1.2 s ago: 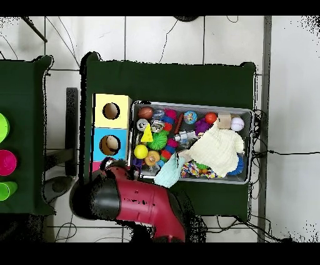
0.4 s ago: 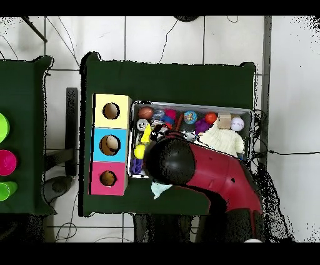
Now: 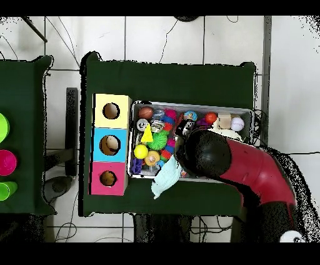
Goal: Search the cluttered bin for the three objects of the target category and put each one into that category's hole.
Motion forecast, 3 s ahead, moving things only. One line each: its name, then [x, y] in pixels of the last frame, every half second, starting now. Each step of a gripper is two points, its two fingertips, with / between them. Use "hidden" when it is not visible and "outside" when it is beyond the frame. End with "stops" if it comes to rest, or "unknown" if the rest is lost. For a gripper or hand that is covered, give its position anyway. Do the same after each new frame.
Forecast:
gripper: [202, 127]/[202, 127] [213, 126]/[216, 127] [208, 123]/[219, 126] [207, 123]/[217, 127] [208, 129]/[219, 132] [213, 131]/[223, 134] [217, 133]/[226, 136]

